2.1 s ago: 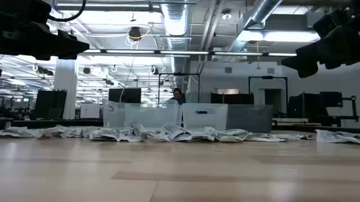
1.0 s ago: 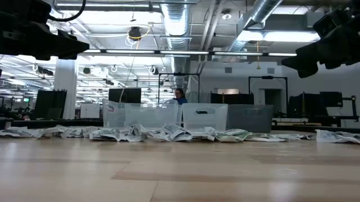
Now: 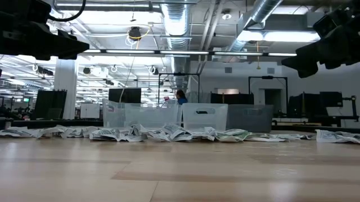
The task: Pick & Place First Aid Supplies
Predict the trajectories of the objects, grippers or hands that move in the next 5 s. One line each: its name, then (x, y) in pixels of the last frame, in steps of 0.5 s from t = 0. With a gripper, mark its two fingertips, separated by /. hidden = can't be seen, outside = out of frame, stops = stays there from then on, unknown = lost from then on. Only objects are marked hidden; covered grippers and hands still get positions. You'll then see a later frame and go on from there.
robot's left gripper: (88, 48)/(81, 46) (89, 45)/(82, 42) (89, 39)/(83, 31) outside outside outside outside outside (112, 25)/(112, 19) (116, 34)/(117, 29) (116, 34)/(117, 29)
robot's right gripper: (296, 54)/(282, 63) (296, 54)/(282, 63) (295, 54)/(282, 63) (279, 21)/(278, 33) (286, 14)/(287, 28) (286, 15)/(288, 31) outside/(283, 13) (239, 11)/(239, 23) (247, 60)/(247, 64) (256, 94)/(254, 96) (253, 117)/(248, 117)

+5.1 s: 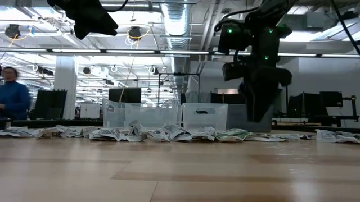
small white packet: (261, 135) (261, 135) (261, 135) (261, 135) (262, 135) (264, 136) (269, 136) (270, 136) (270, 135) (269, 134) (269, 132)
flat white packet: (265, 139) (265, 139) (265, 139) (265, 139) (266, 139) (268, 139) (273, 139) (273, 139) (272, 139) stops
robot's right gripper: (256, 122)/(250, 121) (258, 132)/(250, 129) (262, 133)/(251, 131) (262, 133)/(251, 131) (267, 142)/(256, 140) (267, 138)/(256, 136) (269, 130)/(257, 129) (280, 139)/(267, 137) (278, 140)/(265, 138) (268, 139)/(265, 138) (263, 134)/(263, 134)

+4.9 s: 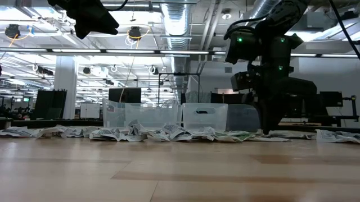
small white packet: (269, 133) (264, 122) (250, 106) (234, 91) (232, 85) (238, 82) (243, 83) (246, 85) (247, 102) (249, 127) (249, 127)
robot's left gripper: (117, 33)/(118, 28) (117, 33)/(118, 28) (117, 33)/(118, 28) (117, 33)/(118, 28) (117, 33)/(118, 28) (118, 33)/(118, 27) (120, 29)/(121, 23) (127, 33)/(128, 27) (131, 37)/(132, 31) stops
robot's right gripper: (265, 136)/(265, 136) (264, 125)/(264, 125) (237, 102)/(237, 102) (227, 90)/(227, 90) (228, 88)/(228, 88) (236, 77)/(236, 77) (240, 81)/(240, 81) (243, 81)/(243, 81) (243, 82)/(243, 81) (242, 81)/(242, 78) (229, 72)/(227, 70)

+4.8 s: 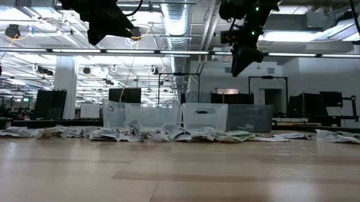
robot's left gripper: (131, 36)/(132, 29) (130, 33)/(131, 25) (123, 27)/(121, 18) (110, 24)/(107, 16) (111, 32)/(108, 24) (113, 36)/(111, 29) (114, 36)/(112, 30) stops
robot's right gripper: (233, 75)/(232, 73) (226, 70)/(224, 70) (236, 67)/(233, 69) (241, 64)/(238, 68) (276, 98)/(271, 99) (280, 117)/(274, 117) (282, 123)/(275, 122) (284, 123)/(279, 121) (278, 126)/(274, 124) (291, 142)/(286, 139) (287, 141)/(287, 141)

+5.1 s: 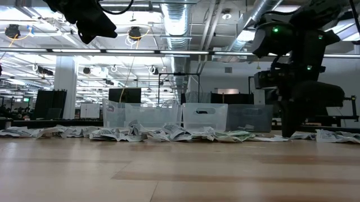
white printed sachet: (294, 135) (295, 135) (295, 136) (295, 135) (272, 111) (216, 51) (194, 38) (196, 55) (198, 75) (194, 80) (190, 60)
robot's left gripper: (116, 36)/(115, 30) (116, 36)/(115, 30) (116, 36)/(115, 30) (116, 36)/(115, 30) (116, 36)/(115, 30) (116, 36)/(115, 30) (116, 36)/(115, 30) (119, 41)/(120, 37) (123, 47)/(124, 44) stops
robot's right gripper: (284, 138)/(284, 138) (271, 120)/(270, 120) (287, 137)/(282, 134) (288, 144)/(285, 143) (273, 131)/(272, 130) (208, 63)/(208, 63) (192, 24)/(192, 24) (195, 53)/(195, 53) (198, 80)/(198, 80) (193, 81)/(193, 81) (192, 67)/(192, 67)

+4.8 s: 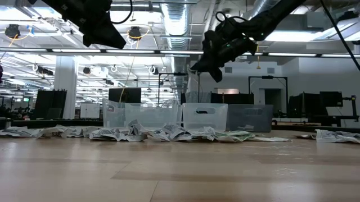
white printed sachet: (192, 69) (187, 47) (183, 24) (180, 9) (179, 4) (178, 2) (177, 3) (175, 4) (175, 12) (174, 18) (174, 20)
robot's left gripper: (123, 47)/(125, 44) (126, 43)/(127, 40) (146, 17)/(146, 15) (167, 10)/(165, 6) (173, 9)/(170, 3) (172, 7)/(169, 0) (172, 5)/outside (170, 2)/(170, 1) (171, 10)/(171, 10) (172, 15)/(172, 15) (172, 16)/(172, 16)
robot's right gripper: (190, 69)/(190, 69) (191, 65)/(191, 65) (183, 19)/(183, 19) outside outside outside outside (175, 0)/(175, 0) outside outside/(171, 9) (173, 17)/(173, 25)

